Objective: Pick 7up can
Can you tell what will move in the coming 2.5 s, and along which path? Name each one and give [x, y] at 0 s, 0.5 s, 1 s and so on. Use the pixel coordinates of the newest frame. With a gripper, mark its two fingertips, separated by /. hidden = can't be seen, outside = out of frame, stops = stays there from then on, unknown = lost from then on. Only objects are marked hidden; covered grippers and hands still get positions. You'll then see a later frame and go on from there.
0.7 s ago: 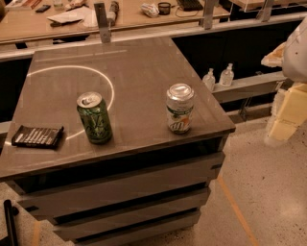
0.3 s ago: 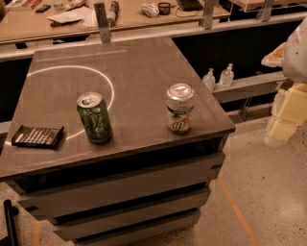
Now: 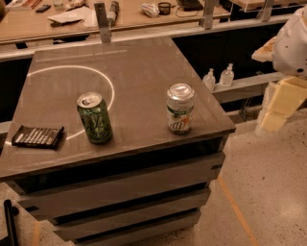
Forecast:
silver 7up can: [180, 109] [180, 109] [180, 109] [179, 110] [177, 113] [176, 117]
robot gripper: [261, 133]/[253, 57] [224, 118]/[215, 53] [202, 118]/[191, 57] [191, 123]/[178, 67] [186, 124]/[175, 80] [181, 125]/[172, 93]

